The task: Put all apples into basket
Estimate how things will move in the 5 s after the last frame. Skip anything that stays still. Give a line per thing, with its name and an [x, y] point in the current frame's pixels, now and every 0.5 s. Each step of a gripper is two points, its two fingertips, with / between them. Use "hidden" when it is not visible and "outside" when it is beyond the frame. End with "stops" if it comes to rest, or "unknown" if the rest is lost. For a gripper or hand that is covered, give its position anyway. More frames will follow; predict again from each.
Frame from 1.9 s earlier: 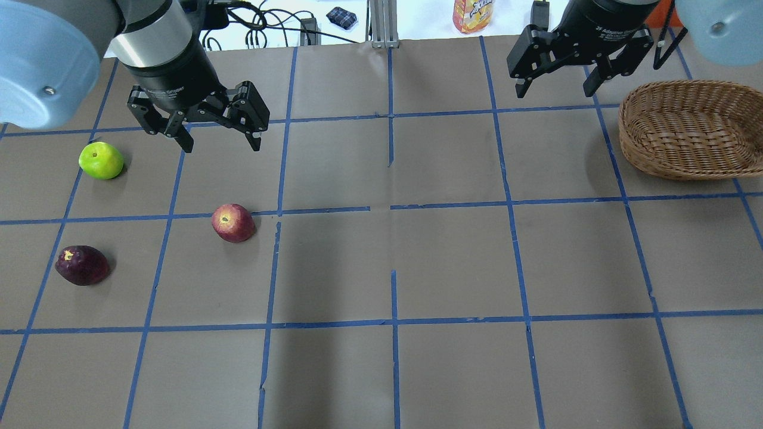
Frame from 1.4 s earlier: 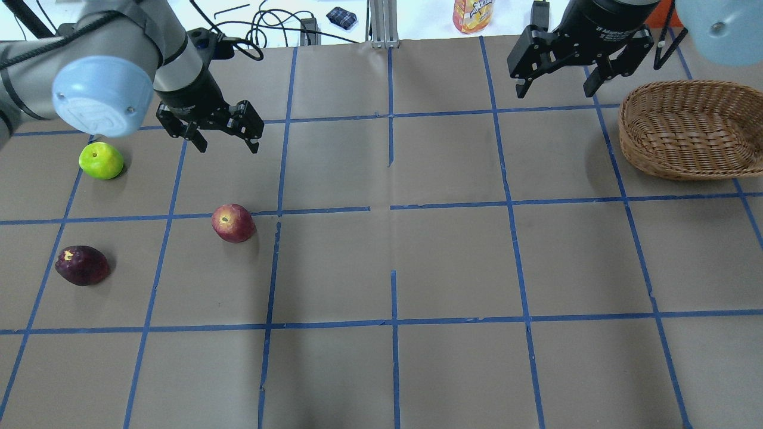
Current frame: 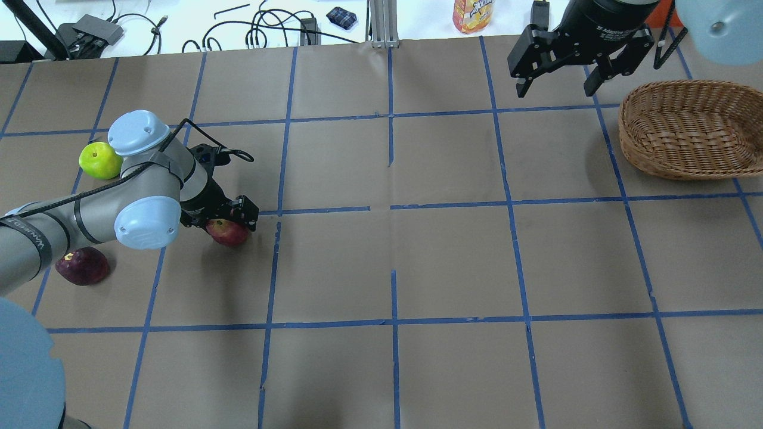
red apple: [228, 226] [228, 217] [300, 216] [347, 233] [366, 238] stops
robot's left gripper: [215, 231]/[253, 227] [217, 226]/[249, 223] [284, 221]/[318, 214] [341, 241]/[376, 234] [339, 240]/[381, 231] [319, 209]/[363, 200] [229, 185]/[274, 187] [138, 187]/[181, 197] [55, 212]/[94, 222] [51, 230]/[87, 240] [56, 239]/[92, 248]
robot's right gripper: [521, 93]/[583, 92] [520, 92]/[583, 92] [520, 93]/[582, 92] [519, 93]/[581, 92] [519, 94]/[581, 94] [519, 99]/[581, 98] [499, 104]/[559, 106] [402, 131]/[455, 140] [345, 181]/[389, 192] [347, 214]/[389, 223] [348, 228]/[389, 236]

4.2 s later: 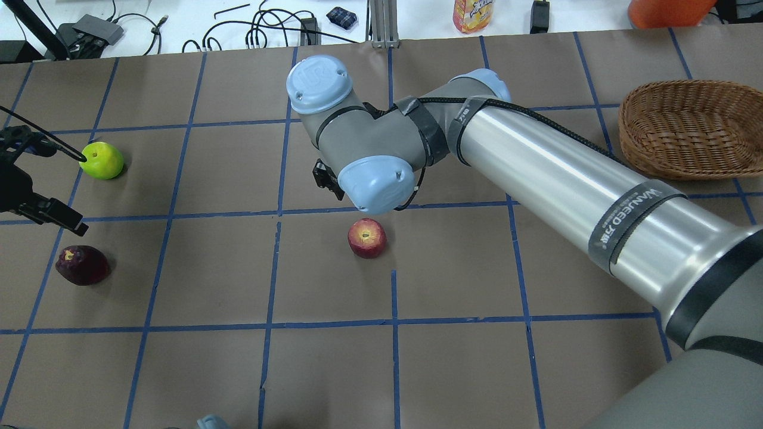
red apple: [367, 238] [367, 238] [364, 239] [364, 231] [399, 199] [539, 158] [666, 130] [730, 132] [745, 127] [732, 130] [733, 129]
dark purple apple: [82, 265] [82, 265] [82, 265] [82, 266] [94, 264] [162, 234] [251, 212] [360, 218] [399, 228] stops
robot's left gripper: [47, 221]/[84, 231] [54, 236]/[90, 245] [58, 244]/[93, 252] [67, 254]/[100, 263] [67, 265]/[94, 271] [82, 234]/[113, 241] [232, 208]/[265, 208] [357, 216]/[393, 210] [382, 233]/[417, 227] [375, 213]/[420, 206] [301, 171]/[347, 170]
robot's right gripper: [344, 197]/[386, 207] [348, 221]/[389, 230] [347, 231]/[387, 238] [346, 233]/[380, 239] [371, 190]/[407, 196] [505, 140]/[545, 142] [643, 127]/[684, 128] [717, 135]/[753, 136] [737, 120]/outside [736, 110]/outside [677, 76]/[718, 70]

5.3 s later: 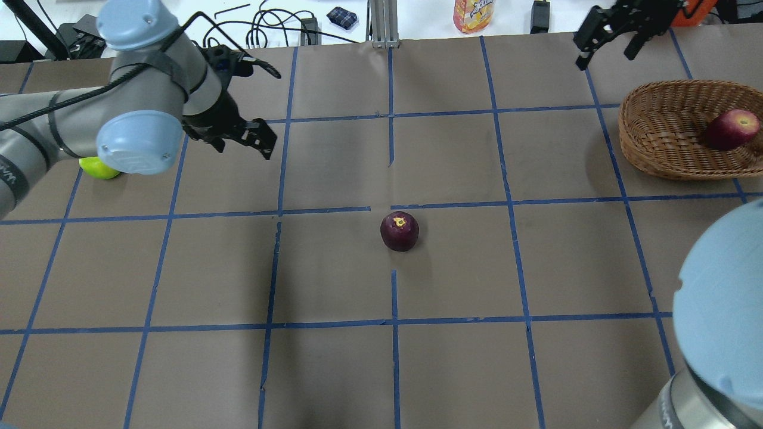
dark purple apple: [398, 230] [398, 230] [398, 230] [398, 230] [398, 230] [399, 228] [428, 212] [536, 171] [644, 133] [707, 126] [691, 119]
green apple: [101, 160] [101, 160] [102, 159] [105, 157] [107, 158] [115, 155] [158, 153] [283, 177] [399, 200] [411, 216] [413, 226]
robot's left gripper: [222, 148]/[264, 154] [116, 131]/[154, 142] [72, 155]/[108, 161] [86, 156]/[118, 165] [91, 145]/[122, 157] [106, 147]/[129, 156] [137, 143]/[164, 148] [252, 175]/[287, 170] [381, 196]/[420, 185] [388, 207]/[424, 200] [394, 222]/[430, 217]
robot's right gripper: [577, 68]/[622, 59] [424, 111]/[476, 108] [366, 167]/[414, 172] [367, 210]/[412, 215] [371, 223]/[415, 228] [374, 230]/[415, 234] [389, 209]/[425, 214] [484, 148]/[523, 156] [622, 132]/[661, 133] [696, 122]/[734, 123] [699, 116]/[744, 117]

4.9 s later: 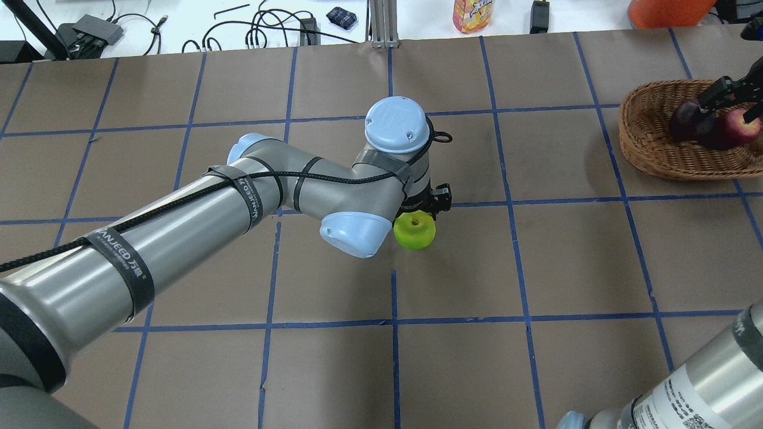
green apple: [415, 229] [402, 215] [377, 216] [374, 219] [377, 210] [378, 211] [373, 213] [374, 199] [436, 161] [572, 138] [673, 125]
robot's left gripper: [395, 222]/[430, 216] [386, 213]/[430, 208] [371, 171]/[421, 165] [272, 126]/[328, 129] [168, 118]/[231, 127] [134, 124]/[199, 128] [131, 142]/[195, 137] [132, 143]/[196, 135] [138, 145]/[201, 137] [137, 143]/[199, 135] [133, 141]/[195, 134]
robot's right gripper: [700, 117]/[745, 119] [644, 101]/[690, 100] [508, 111]/[558, 111] [419, 135]/[469, 139] [367, 164]/[414, 171] [350, 200]/[393, 207] [350, 218]/[391, 224] [355, 204]/[391, 209] [414, 162]/[453, 171] [555, 140]/[597, 149] [654, 129]/[695, 130]

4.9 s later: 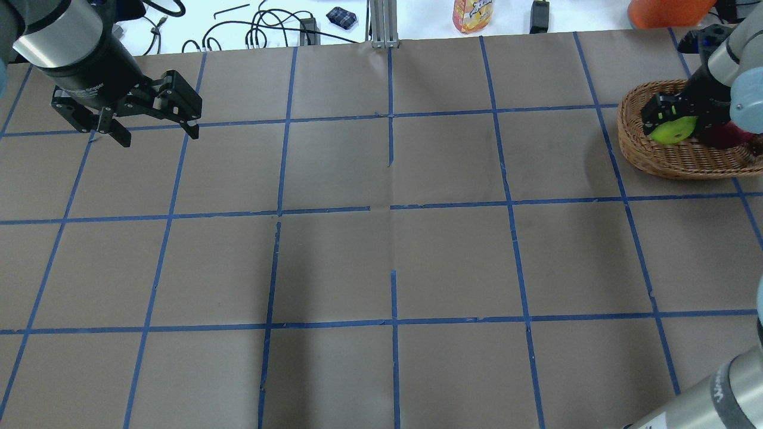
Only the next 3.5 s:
green apple: [674, 125] [680, 130] [722, 150] [694, 141] [668, 126] stops
robot's left gripper: [133, 142]/[195, 134] [136, 146]/[198, 138] [138, 146]/[200, 138] [143, 146]/[204, 137] [146, 146]/[206, 138] [147, 145]/[208, 137] [160, 146]/[221, 140] [169, 142]/[232, 141]
robot's right gripper: [646, 131]/[688, 132] [663, 120]/[710, 121] [674, 88]/[728, 87] [668, 66]/[737, 66] [518, 68]/[586, 73] [474, 66]/[537, 73] [478, 62]/[544, 69] [478, 67]/[544, 72]

